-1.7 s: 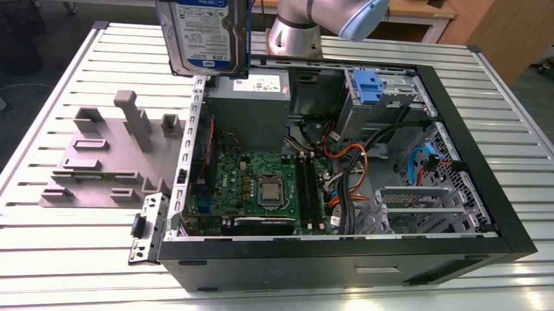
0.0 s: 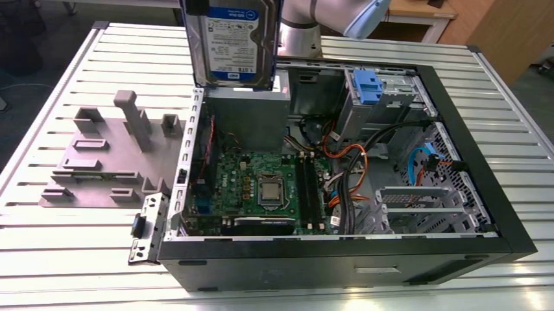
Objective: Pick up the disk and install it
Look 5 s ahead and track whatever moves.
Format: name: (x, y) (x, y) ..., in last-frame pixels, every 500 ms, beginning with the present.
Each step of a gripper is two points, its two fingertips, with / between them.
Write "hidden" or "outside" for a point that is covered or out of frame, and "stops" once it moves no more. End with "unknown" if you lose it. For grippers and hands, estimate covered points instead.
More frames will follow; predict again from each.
hard disk in blue caddy: (233, 38) (243, 40) (253, 43) (263, 45) (272, 47) (280, 50) (293, 51) (298, 52) stops
gripper: outside/(198, 12) (201, 5)/(197, 18) (214, 7)/(211, 20) (233, 9)/(231, 22) (240, 13)/(239, 26) (248, 17)/(247, 30) (264, 19)/(264, 32) stops

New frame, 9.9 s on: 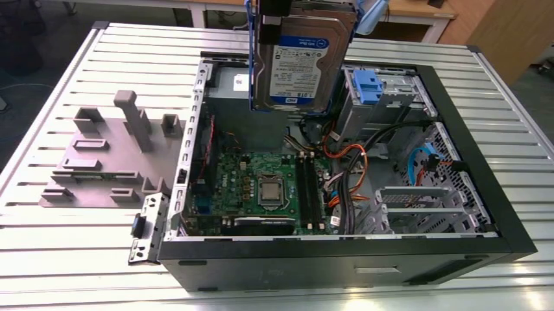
hard disk in blue caddy: (299, 62) (300, 63) (300, 64) (300, 65) (300, 65) (301, 69) (303, 76) (305, 82) (310, 86) (323, 87) (326, 91)
gripper: (268, 28)/(268, 42) (268, 28)/(268, 42) (268, 28)/(268, 42) (268, 28)/(268, 42) (268, 29)/(268, 44) (268, 34)/(268, 49) (268, 42)/(268, 57) (268, 49)/(269, 65) (274, 51)/(274, 67) (287, 52)/(289, 68) (291, 55)/(292, 71)

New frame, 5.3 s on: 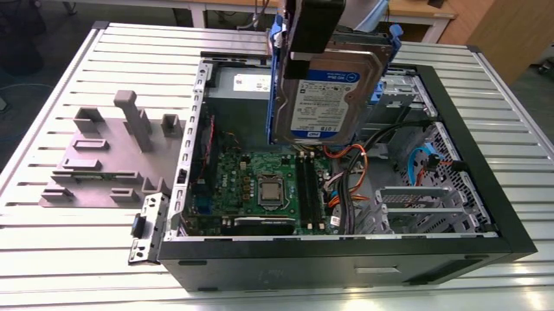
hard disk in blue caddy: (327, 93) (342, 97) (354, 100) (361, 105) (367, 110) (374, 115) (383, 120) (396, 124) (409, 128) (414, 134) (427, 139)
gripper: (291, 59)/(293, 76) (305, 63)/(307, 80) (325, 65)/(328, 82) (331, 69)/(335, 86) (333, 75)/(337, 93) (336, 82)/(340, 100) (351, 87)/(357, 106) (371, 90)/(377, 108) (375, 95)/(382, 114) (379, 101)/(386, 121) (390, 107)/(398, 127)

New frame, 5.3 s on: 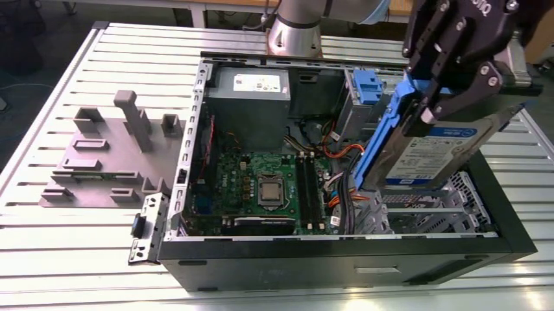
hard disk in blue caddy: (435, 142) (449, 144) (459, 147) (463, 150) (466, 152) (468, 155) (466, 157) (464, 159) (463, 161) stops
gripper: (399, 110)/(407, 130) (415, 113)/(424, 133) (431, 116)/(441, 136) (441, 120)/(452, 139) (440, 124)/(451, 143) (438, 126)/(449, 146) (437, 129)/(447, 148) (435, 131)/(445, 151) (434, 134)/(443, 153) stops

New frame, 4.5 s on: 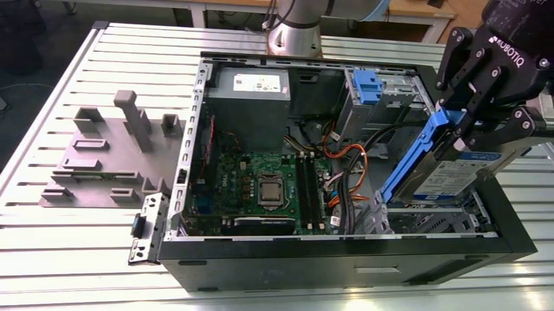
hard disk in blue caddy: (461, 163) (461, 163) (456, 168) (442, 180) (429, 193) (415, 205) (409, 210) stops
gripper: (433, 135)/(443, 155) (433, 135)/(442, 155) (433, 135)/(442, 155) (432, 134)/(443, 157) (428, 136)/(441, 165) (424, 142)/(436, 170) (425, 156)/(429, 167) (425, 166)/(425, 166) (422, 170)/(422, 171) (419, 175)/(419, 175) (416, 178)/(417, 178)

